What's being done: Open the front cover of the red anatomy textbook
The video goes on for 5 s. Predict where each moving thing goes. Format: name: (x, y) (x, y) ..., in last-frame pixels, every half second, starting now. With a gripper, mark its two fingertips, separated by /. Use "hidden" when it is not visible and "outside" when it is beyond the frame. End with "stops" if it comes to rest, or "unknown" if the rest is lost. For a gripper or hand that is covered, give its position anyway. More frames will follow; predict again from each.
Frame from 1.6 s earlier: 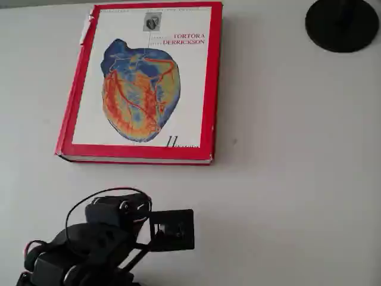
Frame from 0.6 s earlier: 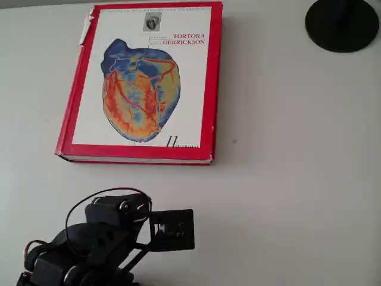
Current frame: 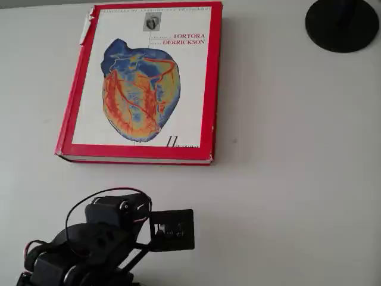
red anatomy textbook front cover: (143, 80) (143, 80) (143, 80) (143, 80) (143, 80) (143, 79) (142, 78) (142, 77) (129, 72) (117, 68) (96, 65)
black robot gripper: (145, 197)/(147, 206) (147, 184)/(151, 198) (149, 171)/(156, 190) (151, 159)/(160, 183) (175, 144)/(181, 168) (187, 135)/(192, 160) (191, 131)/(194, 157) (195, 127)/(197, 154) (169, 105)/(174, 131) (144, 83)/(152, 108) outside

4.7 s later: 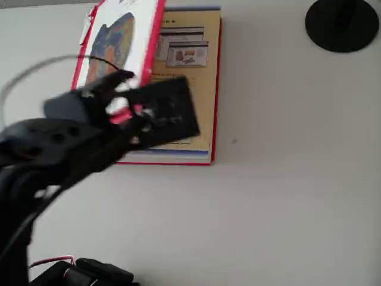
red anatomy textbook front cover: (112, 66) (85, 64) (58, 63) (36, 64) (32, 73) (28, 82) stops
black robot gripper: (133, 74)/(143, 98) outside outside outside outside outside (34, 70)/(43, 104) (81, 140)/(87, 156) (118, 188)/(122, 197) (131, 199)/(134, 207) (132, 200)/(134, 208)

